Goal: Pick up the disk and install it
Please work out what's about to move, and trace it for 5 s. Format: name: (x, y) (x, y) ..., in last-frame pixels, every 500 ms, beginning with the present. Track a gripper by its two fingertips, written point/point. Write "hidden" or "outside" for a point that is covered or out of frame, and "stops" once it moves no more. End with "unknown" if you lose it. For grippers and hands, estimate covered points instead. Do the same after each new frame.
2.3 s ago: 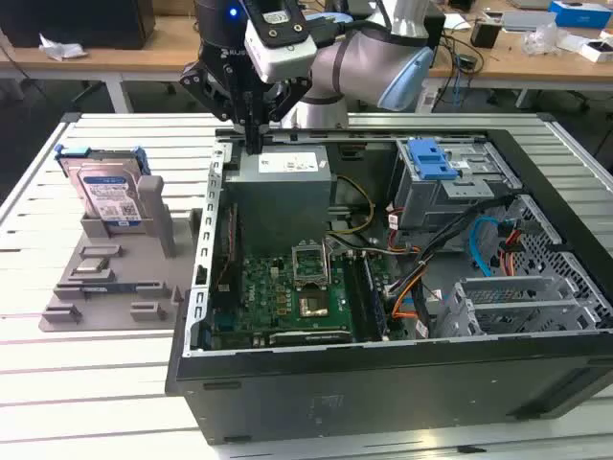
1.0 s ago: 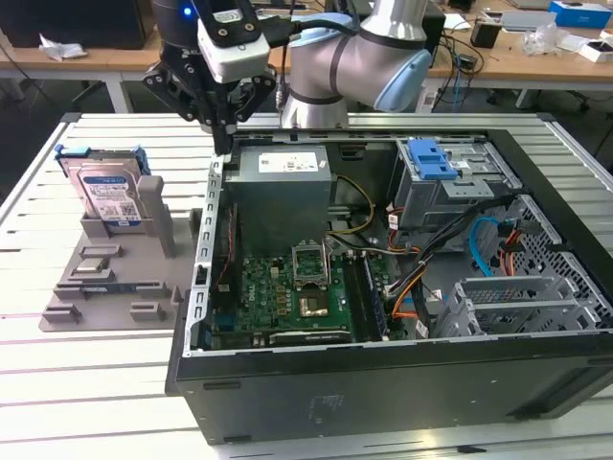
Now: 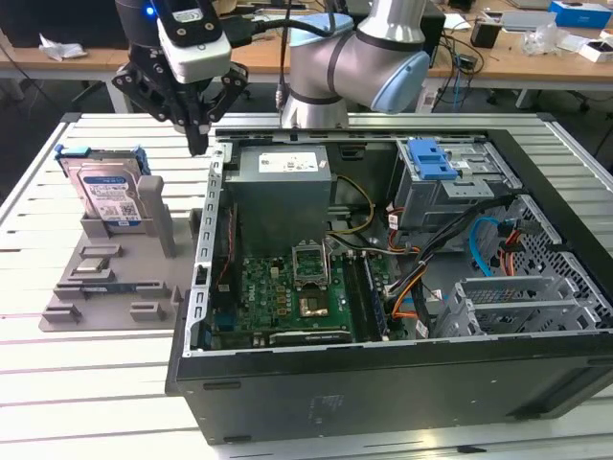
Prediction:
gripper: (200, 149)/(200, 149) (183, 149)/(183, 149) (165, 150)/(164, 150) (153, 150)/(152, 150) (145, 151)/(144, 151) (138, 151)/(137, 151) (130, 152)/(129, 152) (124, 152)/(124, 152) (119, 153)/(119, 153) (112, 153)/(112, 153) (106, 154)/(105, 154)

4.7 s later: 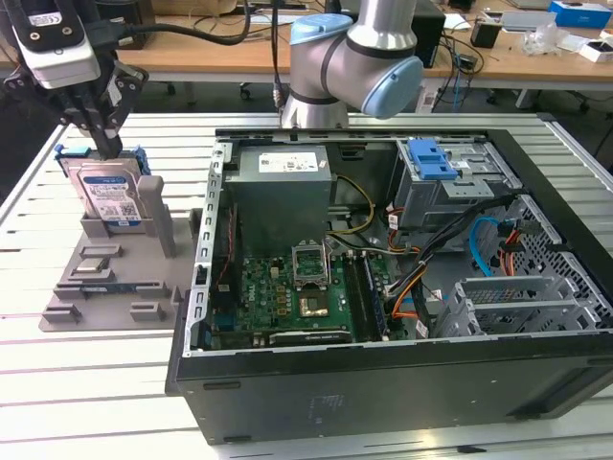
gripper: (110, 153)/(109, 153) (103, 154)/(103, 154) (89, 154)/(89, 154) (81, 154)/(80, 154) (71, 154)/(71, 154) (61, 154)/(61, 154) (54, 155)/(53, 155) (46, 155)/(46, 155) (40, 155)/(39, 155) (29, 155)/(29, 155) (22, 155)/(21, 155)

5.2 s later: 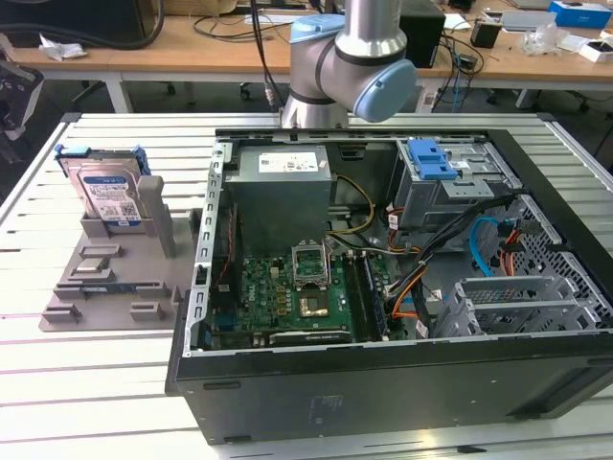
gripper: (19, 155)/(19, 155) (10, 155)/(10, 155) (2, 156)/(2, 156) outside outside outside outside outside outside outside outside

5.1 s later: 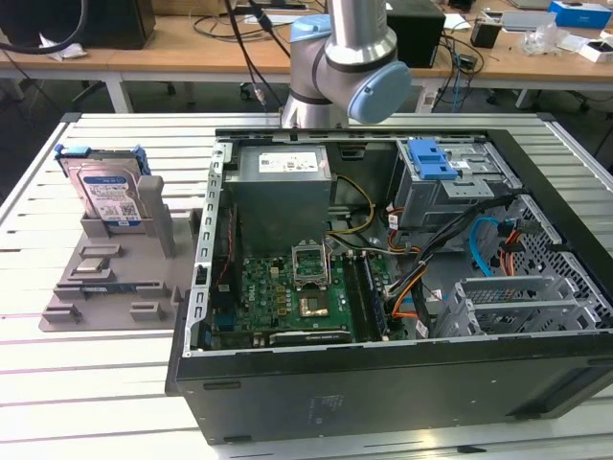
gripper: outside outside outside outside outside outside (2, 157)/(1, 157) (24, 157)/(23, 157) (33, 157)/(32, 157) stops

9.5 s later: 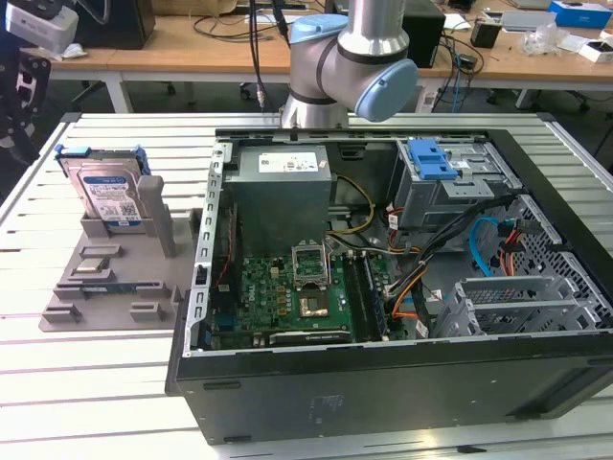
gripper: (27, 158)/(27, 159) (26, 159)/(26, 159) (25, 160)/(25, 160) (25, 160)/(25, 160) (29, 156)/(21, 165) (34, 148)/(14, 171) (39, 145)/(18, 169) (49, 142)/(31, 166) (67, 137)/(50, 159) (77, 131)/(62, 151) (83, 131)/(70, 151)

